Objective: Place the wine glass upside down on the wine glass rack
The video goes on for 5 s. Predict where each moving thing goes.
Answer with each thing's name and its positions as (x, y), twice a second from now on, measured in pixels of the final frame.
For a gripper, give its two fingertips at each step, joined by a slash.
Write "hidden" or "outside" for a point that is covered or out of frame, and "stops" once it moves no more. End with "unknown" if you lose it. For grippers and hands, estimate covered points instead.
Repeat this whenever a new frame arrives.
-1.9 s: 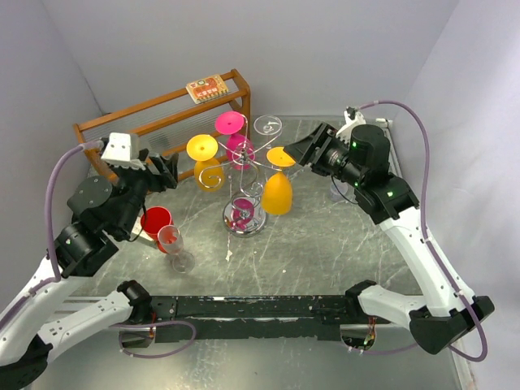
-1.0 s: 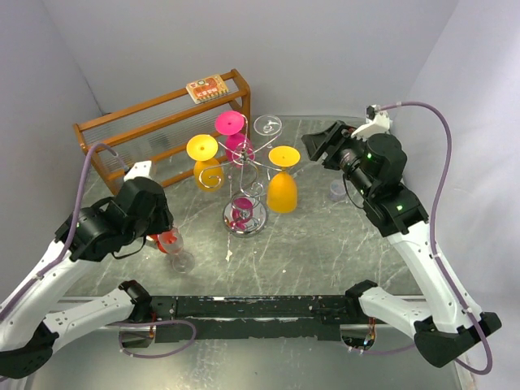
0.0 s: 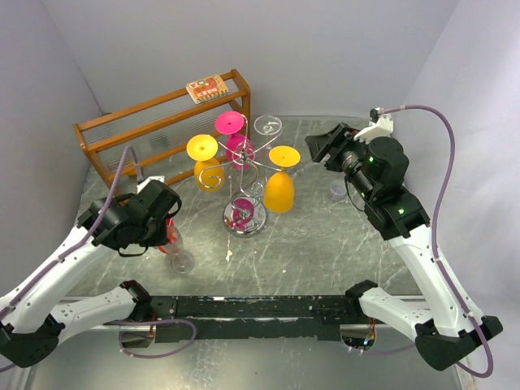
clear champagne flute: (175, 248) (189, 249) (226, 235) (253, 186) (267, 137) (272, 123) (274, 125) (278, 128) (279, 130) (280, 136) (289, 152)
robot's left gripper: (159, 239)/(163, 239) (171, 238)/(171, 238) (205, 223)/(205, 223) (220, 178)/(220, 178) (232, 134)/(232, 134) (235, 125)/(235, 125) (242, 128)/(242, 128) (245, 134)/(245, 134) (247, 138)/(247, 138) (247, 142)/(250, 147) (226, 152)/(235, 170)
robot's right gripper: (308, 137)/(325, 141) (309, 136)/(325, 141) (316, 139)/(331, 144) (330, 130)/(341, 128) (319, 125)/(323, 126) (307, 116)/(307, 123) (298, 113)/(297, 119) (299, 113)/(298, 114) (300, 112)/(298, 114) (299, 116)/(299, 117) (306, 132)/(307, 132)

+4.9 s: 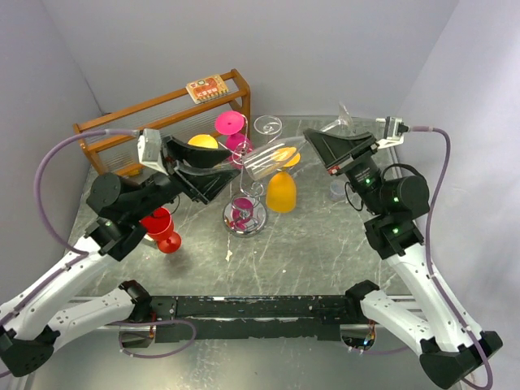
clear champagne flute: (289, 149) (291, 171) (288, 185) (283, 190) (274, 196) (266, 199) (260, 198) (256, 200) (255, 203) stops
robot's left gripper: (229, 152)/(238, 168) (225, 152)/(234, 173) (235, 154)/(243, 175) (232, 149)/(243, 167) (222, 146)/(236, 159) (226, 150)/(241, 162) (228, 152)/(243, 163) (227, 153)/(243, 164) (229, 154)/(244, 164) (234, 163)/(246, 172) (232, 170)/(240, 177)
robot's right gripper: (307, 129)/(307, 129) (297, 153)/(298, 152) (287, 172)/(288, 170) (279, 185)/(280, 183) (262, 197)/(263, 195) (265, 195)/(266, 193) (258, 193)/(259, 191) (252, 195)/(253, 194) (249, 199)/(250, 197) stops

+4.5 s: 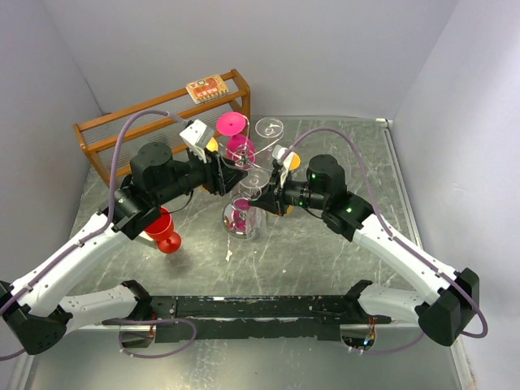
robot's left gripper: (234, 163)/(246, 172) (232, 170)/(240, 177) (228, 171)/(237, 180) (226, 170)/(237, 181) (225, 170)/(236, 181) (223, 169)/(235, 181) (213, 163)/(228, 175) (182, 151)/(203, 159) (132, 171)/(163, 166) (152, 203)/(167, 199) (162, 213)/(168, 211)
robot's right gripper: (249, 201)/(250, 199) (250, 202)/(251, 200) (250, 205)/(251, 203) (251, 206)/(251, 204) (252, 209)/(252, 207) (253, 203)/(254, 201) (252, 205)/(255, 200) (253, 208)/(261, 194) (270, 210)/(282, 193) (287, 190)/(300, 177) (285, 184)/(297, 172)

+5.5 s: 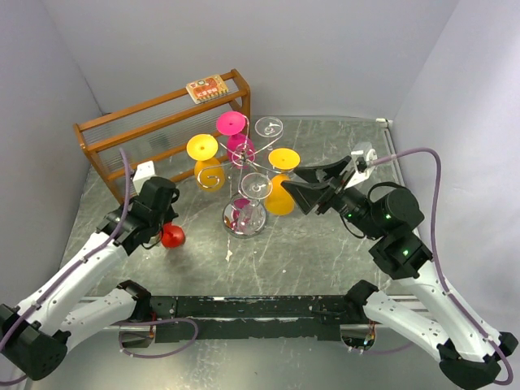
red wine glass: (163, 224) (130, 180) (121, 150) (129, 131) (137, 112) (146, 106) (153, 107) (167, 117) (207, 151) (227, 195) (226, 203)
robot's left gripper: (165, 208)/(165, 208) (140, 171)/(140, 171) (88, 137)/(88, 137) (101, 120)/(101, 120) (126, 114)/(126, 114) (134, 112)/(134, 112) (146, 121)/(146, 121) (143, 128)/(153, 135) (159, 158)/(174, 179) (184, 157)/(193, 177) (184, 155)/(188, 159)
robot's right gripper: (283, 180)/(294, 168) (284, 158)/(296, 149) (258, 133)/(268, 130) (215, 109)/(224, 114) (180, 97)/(187, 106) (169, 89)/(174, 98) (173, 85)/(175, 89) (181, 95)/(183, 97) (219, 129)/(221, 127) (225, 179)/(226, 175) (222, 192)/(224, 187)

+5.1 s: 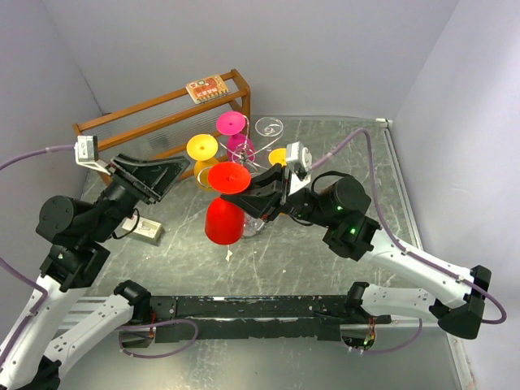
red wine glass: (226, 205) (217, 206) (206, 207) (200, 207) (204, 204) (209, 204) (212, 202) (218, 196) (218, 185) (210, 177) (205, 182)
robot's left gripper: (184, 156)/(187, 157) (182, 162)/(185, 155) (181, 175)/(185, 167) (188, 181)/(189, 178) (189, 186)/(189, 186) (187, 185)/(187, 185) (192, 187)/(192, 187) (201, 176)/(201, 176) (205, 165)/(205, 165) (192, 159)/(192, 159) (184, 165)/(184, 165)
robot's right gripper: (222, 192)/(223, 187) (206, 198)/(207, 193) (200, 196)/(201, 191) (194, 198)/(195, 193) (195, 200)/(196, 196) (215, 217)/(219, 194) (238, 217)/(243, 189) (245, 213)/(251, 183) (247, 212)/(255, 183) stops

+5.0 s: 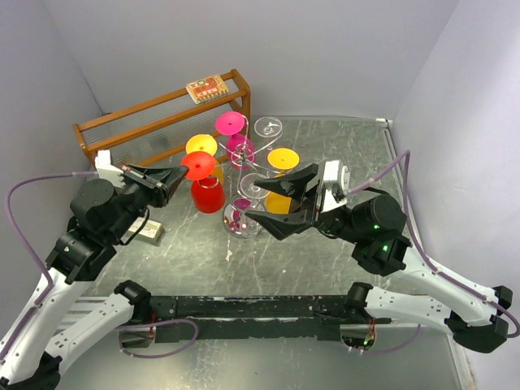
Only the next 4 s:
red wine glass: (205, 183) (202, 186) (204, 190) (210, 194) (207, 193) (206, 197) (209, 196) (211, 195) (213, 194)
robot's left gripper: (184, 166)/(184, 166) (184, 170)/(184, 170) (191, 173)/(191, 173) (200, 175)/(200, 175) (198, 175)/(201, 171) (197, 179)/(202, 173) (192, 176)/(204, 168) (174, 172)/(195, 163) (117, 178)/(146, 169)
robot's right gripper: (247, 210)/(255, 181) (245, 210)/(253, 181) (245, 209)/(253, 181) (245, 209)/(253, 181) (244, 210)/(253, 182) (244, 209)/(253, 181) (244, 209)/(252, 181) (245, 198)/(257, 174) (287, 174)/(309, 166)

